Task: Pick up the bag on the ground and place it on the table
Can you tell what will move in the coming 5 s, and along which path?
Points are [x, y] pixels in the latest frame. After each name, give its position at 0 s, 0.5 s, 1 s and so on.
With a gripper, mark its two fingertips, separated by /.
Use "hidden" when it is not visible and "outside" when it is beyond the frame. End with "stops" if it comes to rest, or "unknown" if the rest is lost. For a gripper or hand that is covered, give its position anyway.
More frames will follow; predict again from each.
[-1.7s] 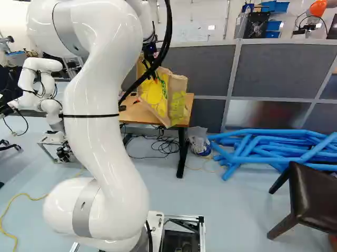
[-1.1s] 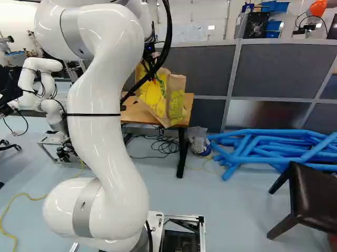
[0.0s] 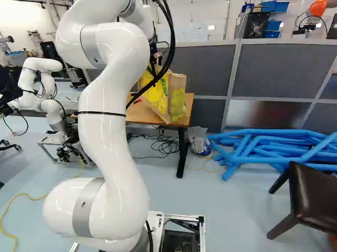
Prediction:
yellow lemon-print tote bag: [160, 94] [162, 92] [165, 90] [167, 86] [167, 85] [167, 87] [166, 90] [165, 94] stops
black gripper with orange fingertips: [155, 85]/[153, 86] [156, 83]/[154, 84] [156, 82]/[154, 82] [157, 81]/[155, 82] [157, 81]/[155, 82] [156, 83]/[154, 84] [155, 87]/[153, 88] [154, 91]/[152, 92] [155, 91]/[149, 94] [157, 89]/[146, 94] [158, 83]/[143, 90]

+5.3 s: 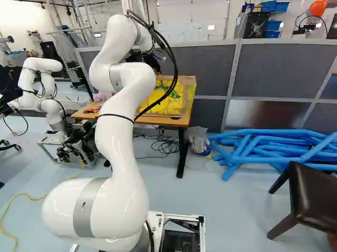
black gripper with orange fingertips: [160, 79]/[142, 88] [158, 74]/[140, 84] [155, 69]/[137, 79] [152, 65]/[135, 75] [150, 61]/[133, 71] [150, 58]/[133, 68] [150, 58]/[133, 68] [150, 58]/[134, 69] [153, 61]/[137, 71] [156, 64]/[143, 75] [160, 69]/[145, 81]

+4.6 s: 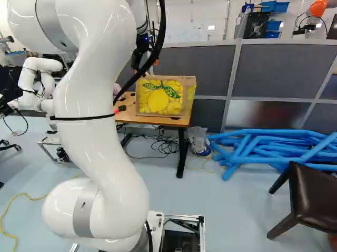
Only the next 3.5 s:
black gripper with orange fingertips: [157, 65]/[144, 76] [160, 71]/[145, 82] [164, 77]/[147, 87] [167, 87]/[148, 97] [171, 95]/[150, 102] [173, 105]/[151, 110] [176, 115]/[152, 116] [176, 120]/[151, 123]

